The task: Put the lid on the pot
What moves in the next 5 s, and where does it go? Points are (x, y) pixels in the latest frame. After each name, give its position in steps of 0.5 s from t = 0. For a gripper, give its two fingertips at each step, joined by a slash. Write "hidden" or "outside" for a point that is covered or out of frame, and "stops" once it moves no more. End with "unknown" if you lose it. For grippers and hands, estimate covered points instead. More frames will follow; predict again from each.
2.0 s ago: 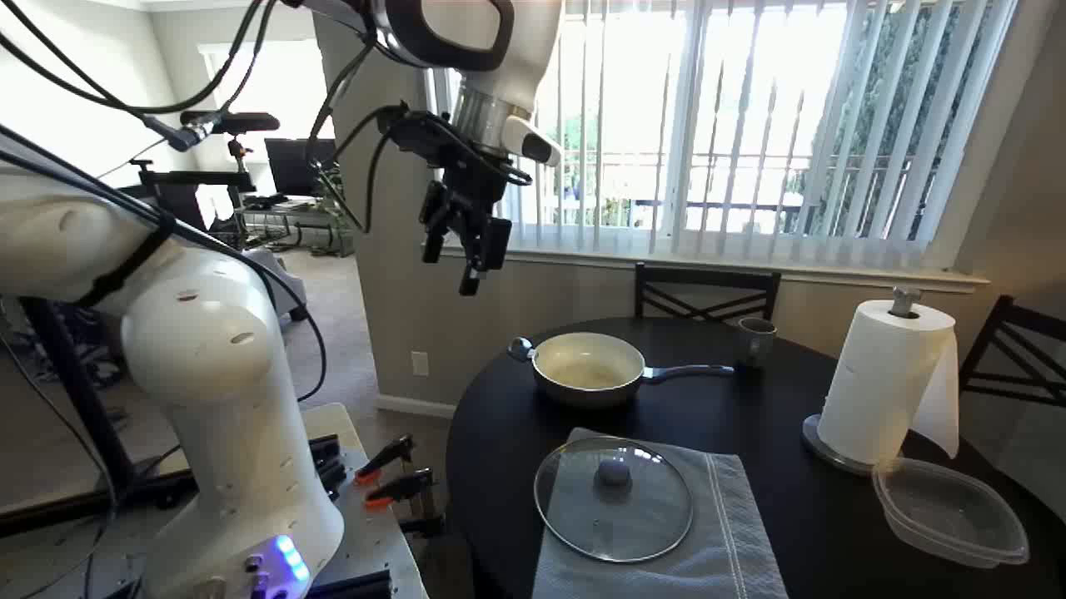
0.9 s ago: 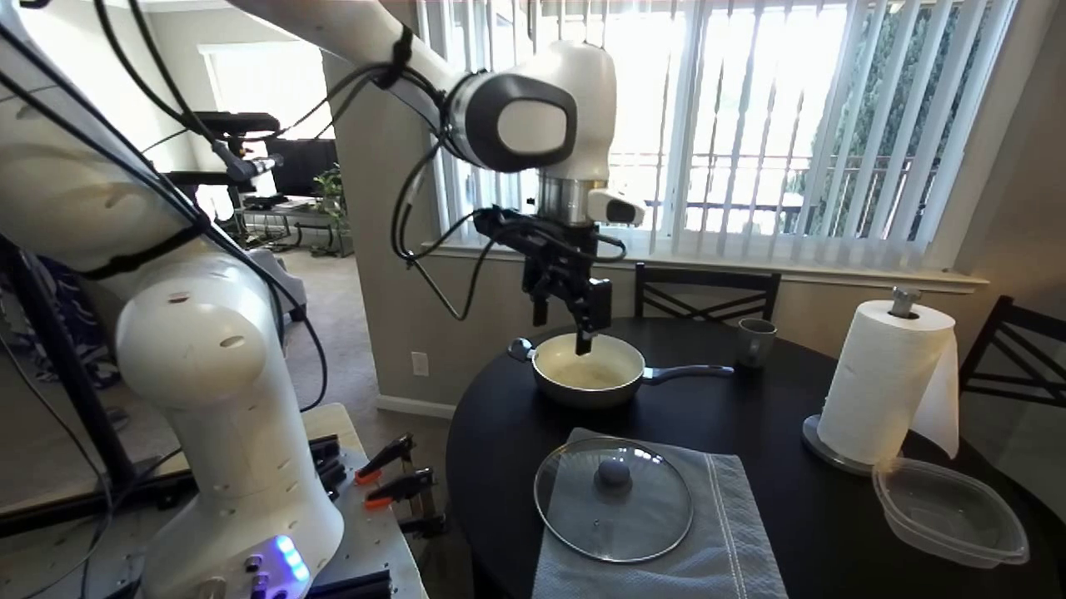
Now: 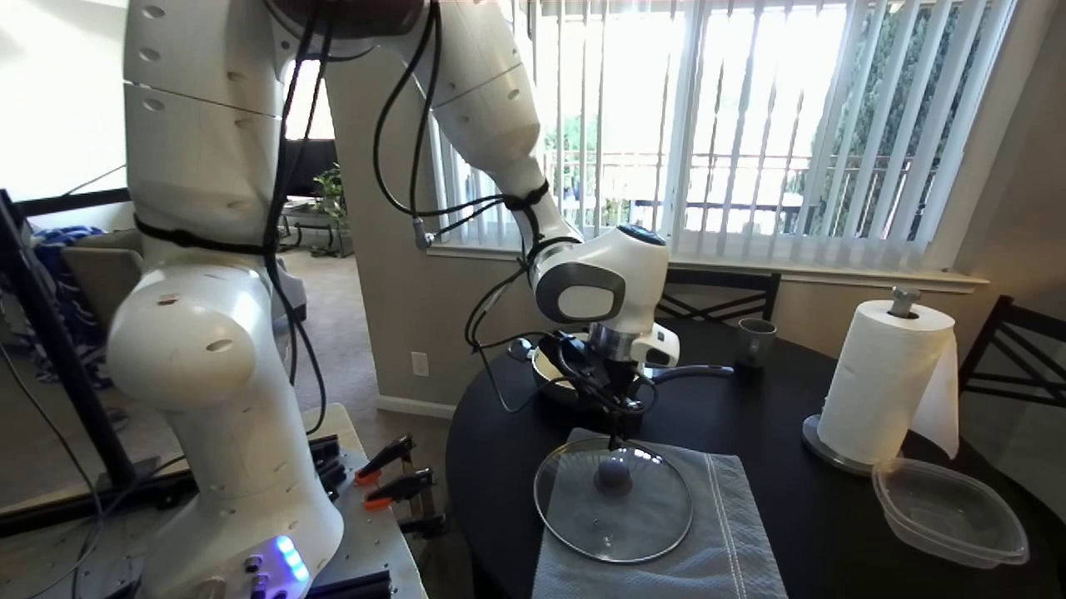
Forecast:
gripper: (612, 447)/(583, 413) (614, 450)/(584, 415) (613, 479)/(585, 442) (618, 490)/(589, 457) (627, 499)/(599, 466) (628, 500)/(600, 467) (627, 498)/(600, 465) (627, 495)/(601, 462) stops

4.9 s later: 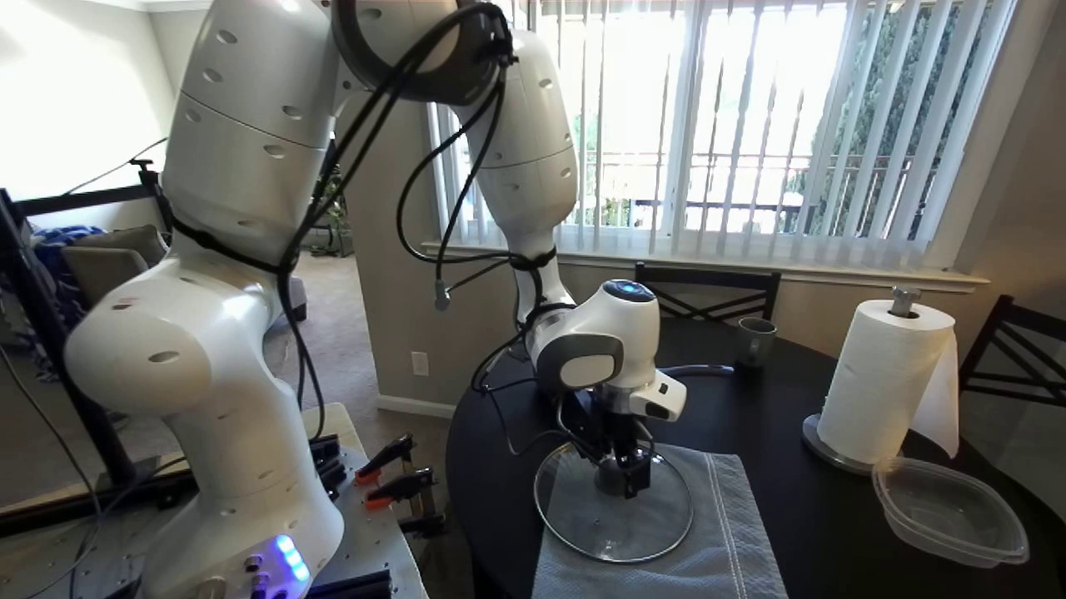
gripper: (629, 495)/(606, 456) (624, 494)/(601, 455) (617, 497)/(597, 462) (617, 494)/(602, 469) (617, 493)/(602, 468) (616, 482)/(601, 458) (622, 467)/(606, 443) (628, 476)/(604, 439) (625, 485)/(601, 447) (618, 498)/(596, 461) (616, 497)/(599, 469)

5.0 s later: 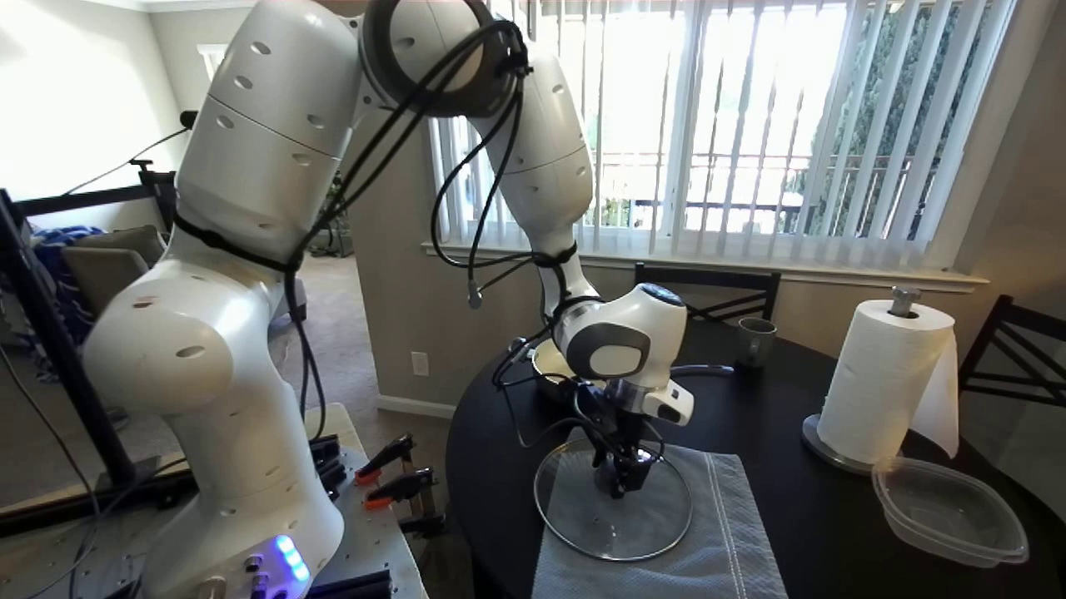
gripper: (616, 497)/(599, 469) (615, 493)/(600, 468) (615, 492)/(600, 468) (615, 478)/(600, 455) (630, 468)/(609, 439) (633, 469)/(607, 434) (620, 483)/(595, 447) (602, 488)/(579, 453) (602, 489)/(578, 453) (606, 491)/(582, 456) (619, 488)/(595, 453)

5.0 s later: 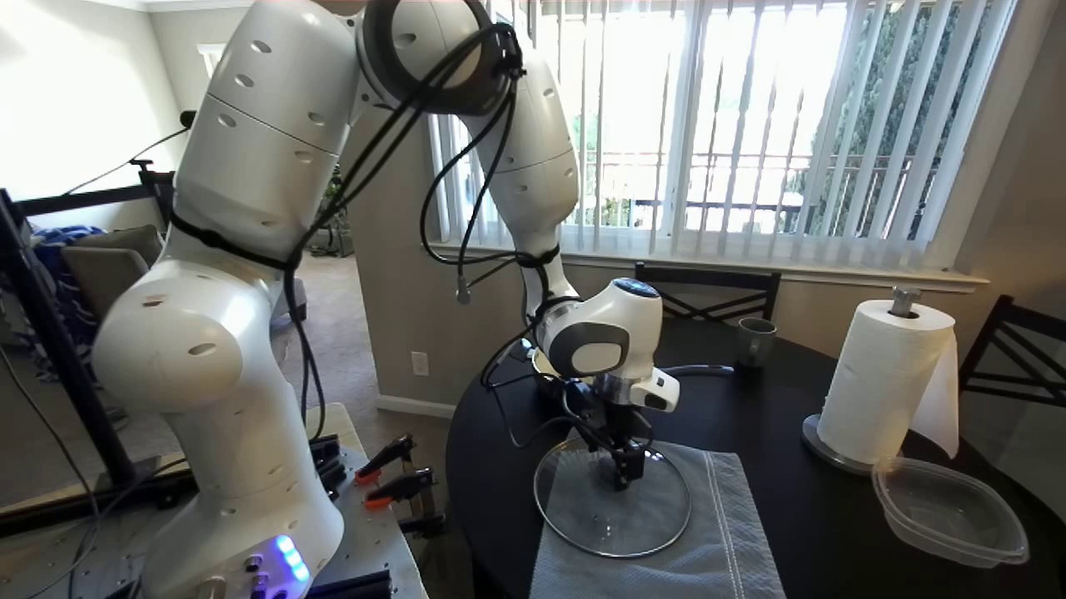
glass lid with dark knob: (611, 492) (611, 492) (611, 492) (611, 492) (611, 492) (618, 479) (623, 448) (619, 421) (610, 402) (601, 384) (597, 372)
gripper: (619, 488)/(595, 453) (627, 488)/(602, 454) (626, 490)/(605, 461) (624, 485)/(609, 464) (624, 485)/(609, 463) (632, 474)/(615, 453) (636, 445)/(616, 427) (637, 393)/(615, 381) (624, 384)/(602, 375) (615, 373)/(592, 367) (610, 363)/(588, 359)

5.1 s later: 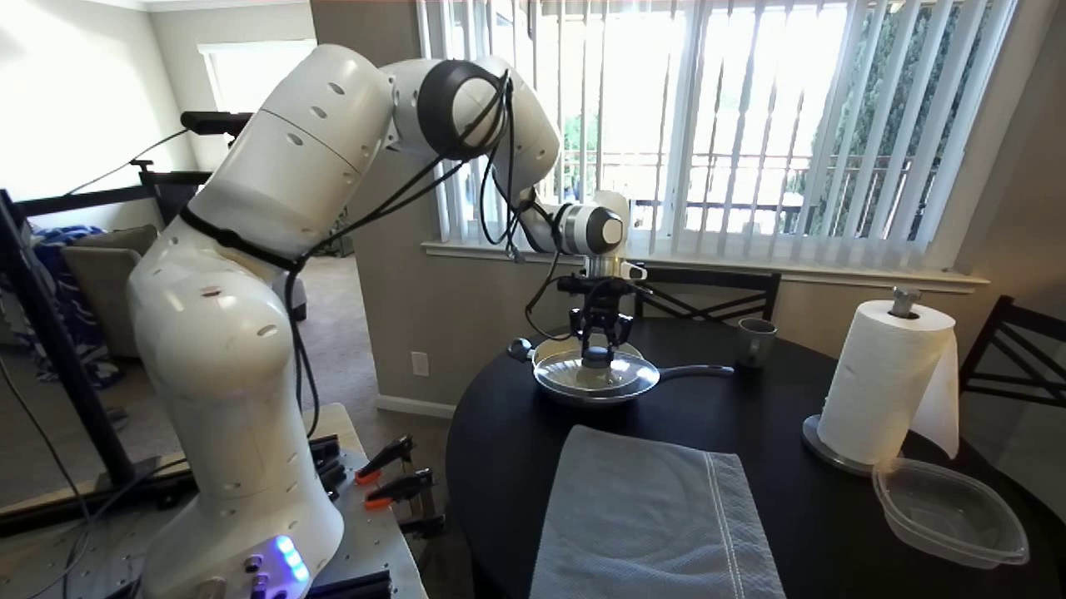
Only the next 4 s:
gripper: (609, 362)/(587, 358) (603, 349)/(581, 345) (591, 343)/(570, 340) (604, 337)/(582, 334) (609, 343)/(587, 339) (603, 347)/(581, 343) (599, 347)/(578, 344) (606, 342)/(573, 337) (609, 336)/(573, 331)

